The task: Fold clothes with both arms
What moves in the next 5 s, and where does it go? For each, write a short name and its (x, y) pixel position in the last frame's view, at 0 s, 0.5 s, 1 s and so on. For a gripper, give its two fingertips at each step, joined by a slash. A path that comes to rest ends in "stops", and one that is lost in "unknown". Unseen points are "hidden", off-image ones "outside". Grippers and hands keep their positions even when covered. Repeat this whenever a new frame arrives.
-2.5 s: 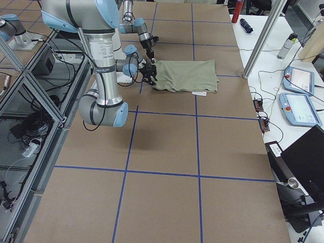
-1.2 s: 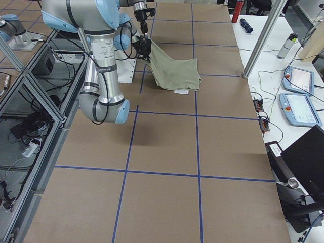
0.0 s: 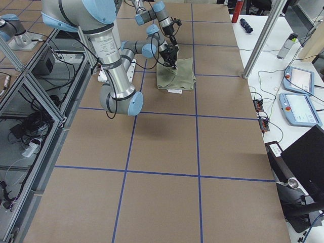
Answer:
robot's left gripper: (177, 50)/(177, 50) (184, 55)/(184, 55) (189, 55)/(189, 55) (190, 57)/(190, 58) (190, 53)/(190, 56) (189, 49)/(189, 52) (189, 49)/(189, 52) (189, 49)/(188, 53) (187, 54)/(189, 58) (190, 58)/(191, 59) (193, 58)/(194, 59)
robot's right gripper: (175, 68)/(175, 69) (183, 71)/(183, 72) (187, 74)/(186, 75) (187, 77)/(187, 77) (190, 69)/(186, 75) (184, 72)/(180, 79) (191, 79)/(187, 86) (207, 86)/(203, 93) (207, 78)/(204, 86) stops

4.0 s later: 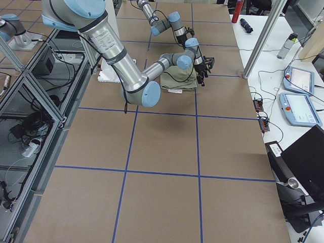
robot's left gripper: (187, 54)/(189, 57) (190, 58)/(191, 59) (193, 58)/(194, 59) (195, 58)/(195, 58) (199, 54)/(199, 54) (202, 46)/(202, 49) (205, 20)/(201, 26) (198, 2)/(195, 7) outside outside outside
robot's right gripper: (207, 78)/(204, 86) (206, 78)/(203, 86) (206, 78)/(203, 86) (206, 79)/(203, 87) (206, 79)/(203, 87) (208, 84)/(207, 93) (215, 107)/(219, 118) (203, 147)/(211, 162) (192, 165)/(197, 183) (188, 159)/(192, 178) (185, 160)/(189, 179)

